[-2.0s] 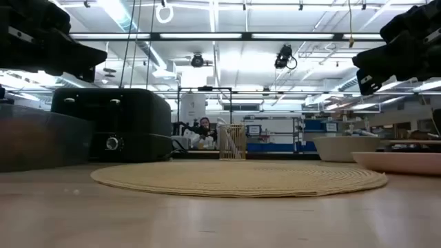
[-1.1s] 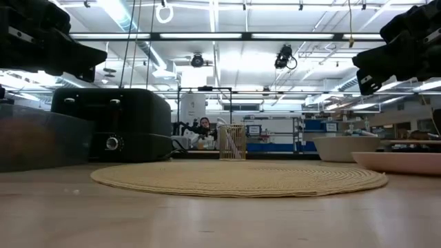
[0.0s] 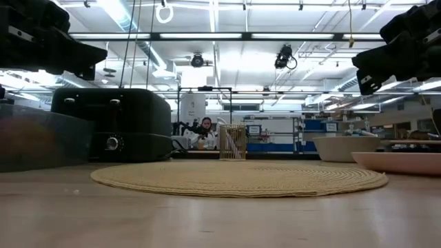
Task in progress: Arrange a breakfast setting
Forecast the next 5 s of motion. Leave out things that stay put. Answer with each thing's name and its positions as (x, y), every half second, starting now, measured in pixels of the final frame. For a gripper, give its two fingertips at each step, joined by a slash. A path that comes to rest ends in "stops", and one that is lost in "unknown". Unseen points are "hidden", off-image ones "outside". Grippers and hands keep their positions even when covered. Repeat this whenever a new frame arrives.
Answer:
beige bowl: (347, 149) (347, 149) (347, 149) (347, 149) (347, 149) (343, 130) (318, 125) (278, 134) (239, 142) stops
robot's left gripper: (106, 53)/(106, 53) (106, 11)/(106, 10) outside outside outside outside outside outside outside outside outside
robot's right gripper: (353, 59)/(349, 63) outside/(352, 2) (324, 29)/(325, 33) (320, 99)/(332, 101) (323, 142)/(334, 142) (332, 142)/(333, 142) (309, 82)/(308, 82) (267, 124)/(266, 124) (271, 143)/(267, 142) (294, 145)/(275, 143) (277, 59)/(259, 63)

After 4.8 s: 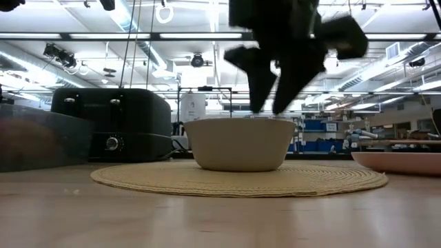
robot's right gripper: (277, 113)/(257, 113) outside outside outside outside outside outside/(357, 7) outside outside outside outside

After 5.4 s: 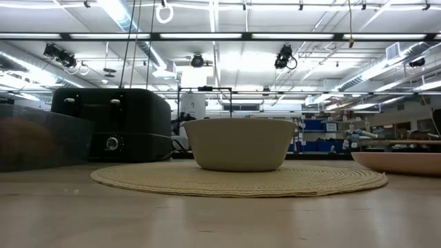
Panda Puffs cereal box: hidden hidden hidden hidden (314, 4) (299, 31) (281, 64) (277, 86) (277, 101) stops
robot's left gripper: outside outside outside outside outside outside outside (196, 21)/(204, 0) (195, 27)/(204, 6) (196, 41)/(206, 23) (217, 75)/(227, 65)
robot's right gripper: outside outside outside outside outside outside (299, 28)/(299, 28) (300, 59)/(300, 59) (292, 71)/(291, 71) (290, 66)/(288, 66) (276, 25)/(272, 30)

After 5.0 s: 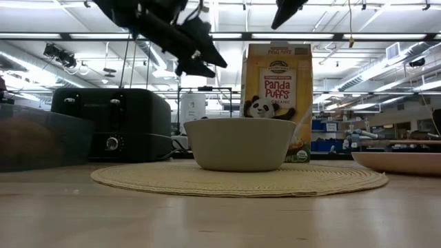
Panda Puffs cereal box: (277, 103) (281, 103) (284, 103) (287, 102) (290, 101) (289, 101) (287, 102) (289, 102) (282, 81) (252, 27) hidden
robot's left gripper: (217, 75)/(227, 65) (234, 82)/(241, 73) (250, 89)/(255, 80) (259, 84)/(263, 74) (265, 82)/(269, 72) (263, 84)/(272, 77) (266, 93)/(277, 87) (272, 101)/(282, 96) (271, 84)/(275, 81) (233, 4)/outside outside
robot's right gripper: (276, 25)/(272, 30) (271, 25)/(270, 33) (263, 14)/(263, 26) (270, 13)/(270, 24) (291, 25)/(287, 36) (300, 40)/(292, 49) (295, 39)/(287, 48) outside outside outside outside

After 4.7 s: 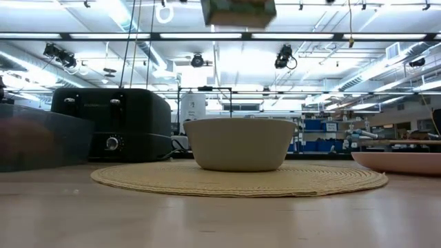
Panda Puffs cereal box: (238, 4) hidden hidden hidden hidden hidden hidden hidden hidden hidden (339, 11)

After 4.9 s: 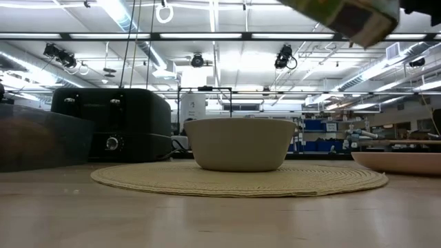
Panda Puffs cereal box: (341, 7) (330, 28) (318, 50) (323, 54) (327, 57) (331, 61) (332, 55) (320, 61) (306, 66) (301, 58) (311, 59)
robot's left gripper: outside outside (195, 5)/outside (174, 31)/(184, 3) (171, 45)/(180, 22) (173, 46)/(183, 23) (183, 41)/(195, 15) (193, 34)/(207, 7) stops
robot's right gripper: outside outside/(348, 17) (364, 26)/(344, 41) (353, 32)/(333, 44) (361, 30)/(340, 43) (376, 24)/(354, 38) (383, 20)/(360, 35) (362, 28)/(343, 42) (343, 39)/(326, 51) (348, 28)/(328, 41) (352, 36)/(334, 46)

